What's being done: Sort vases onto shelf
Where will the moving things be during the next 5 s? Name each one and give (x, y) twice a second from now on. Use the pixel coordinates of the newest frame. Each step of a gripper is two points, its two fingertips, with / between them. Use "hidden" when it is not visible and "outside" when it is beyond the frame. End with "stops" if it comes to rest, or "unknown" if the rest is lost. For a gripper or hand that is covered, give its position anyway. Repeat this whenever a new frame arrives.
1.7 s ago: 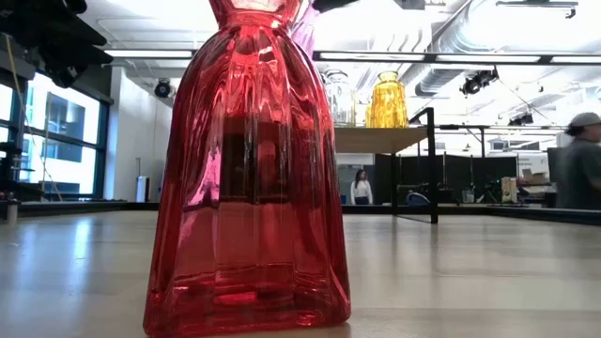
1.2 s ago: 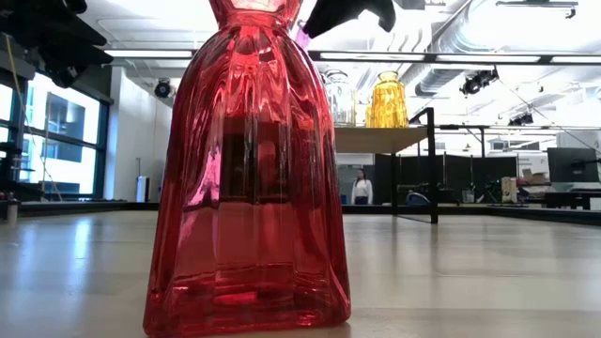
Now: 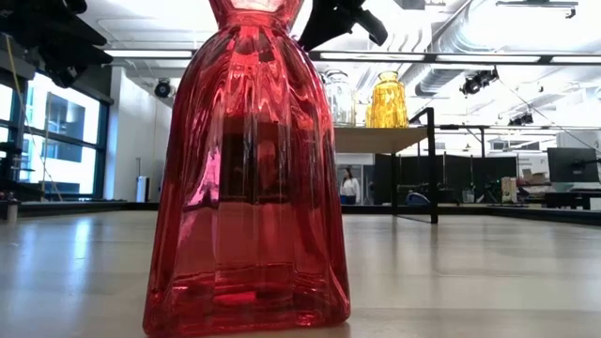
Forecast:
robot's right gripper: (304, 48)/(304, 48) (304, 48)/(304, 48) (308, 53)/(302, 48) (303, 47)/(297, 42) (283, 11)/(278, 8) (250, 18)/(249, 18) (238, 39)/(238, 39) (232, 57)/(232, 57) (241, 66)/(241, 66) (244, 70)/(244, 70) (233, 47)/(233, 47)

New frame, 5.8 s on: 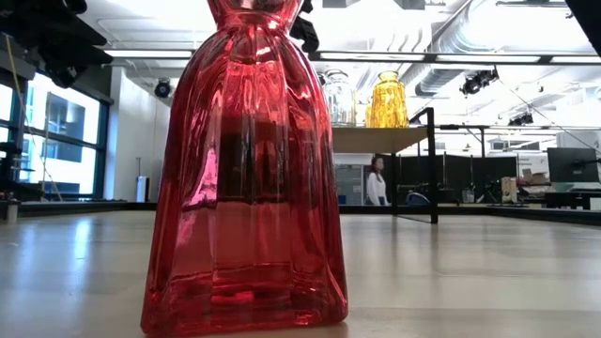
robot's right gripper: (238, 53)/(238, 53) (249, 60)/(249, 60) (253, 63)/(253, 63) (252, 64)/(252, 64) outside outside (287, 24)/(287, 24) (300, 50)/(300, 50) (310, 48)/(310, 48) outside outside

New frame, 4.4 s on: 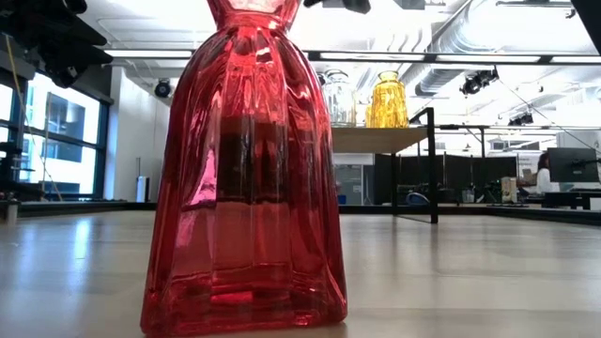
red ribbed glass vase: (248, 167) (248, 167) (248, 167) (248, 167) (248, 167) (248, 167) (248, 167) (248, 167) (248, 167) (237, 165) (220, 161)
robot's left gripper: (114, 59)/(108, 45) (114, 60)/(108, 45) (114, 59)/(108, 45) (116, 59)/(110, 45) (114, 55)/(109, 38) (117, 53)/(112, 36) (112, 59)/(104, 35) (115, 25)/outside (124, 17)/outside (131, 19)/outside (132, 21)/outside
robot's right gripper: (305, 6)/(305, 6) outside outside outside outside outside outside outside/(318, 7) outside/(309, 15) (270, 39)/(310, 83) (276, 65)/(281, 70)

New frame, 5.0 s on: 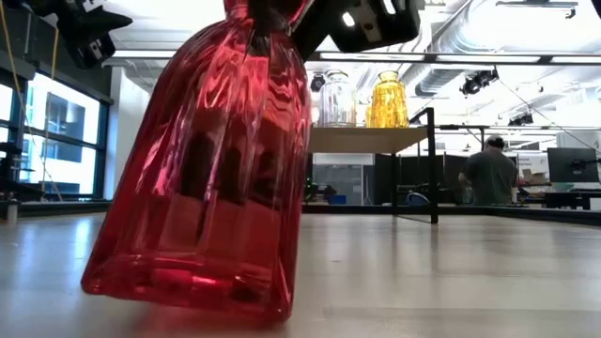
red ribbed glass vase: (220, 161) (160, 68) (148, 37) (160, 35) (164, 38) (163, 37) (158, 33) (157, 31) (159, 30) (163, 25) (168, 14)
robot's left gripper: (132, 21)/outside (124, 14)/outside (135, 6)/outside (167, 6)/outside (209, 21)/outside (215, 23)/outside (216, 17)/outside (216, 13)/outside (216, 13)/outside outside outside
robot's right gripper: (276, 65)/(281, 70) (225, 8)/(226, 9) outside (209, 1)/(209, 2) (210, 8)/(210, 9) (207, 11)/(208, 11) (204, 12)/(204, 13) (201, 9)/(201, 10) (198, 4)/(208, 20) outside/(212, 1) outside

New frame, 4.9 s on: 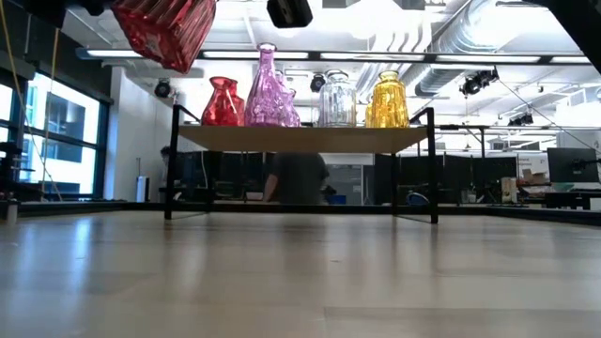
red ribbed glass vase: (169, 15) (162, 10) (156, 6) (105, 4) (115, 13) (172, 42) (192, 66) (201, 77) (209, 89) stops
robot's left gripper: outside outside outside outside outside (205, 16)/outside (207, 43)/(208, 32) (207, 53)/(213, 46) (218, 64)/(225, 60) (217, 71)/(226, 68) (216, 73)/(226, 69)

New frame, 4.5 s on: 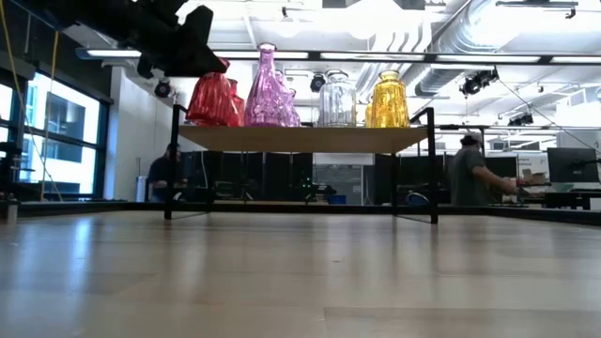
robot's left gripper: (217, 71)/(226, 68) (216, 73)/(226, 69) (213, 75)/(226, 70) (213, 75)/(228, 68) (209, 61)/(223, 51) (208, 37)/(218, 22) outside outside outside outside outside

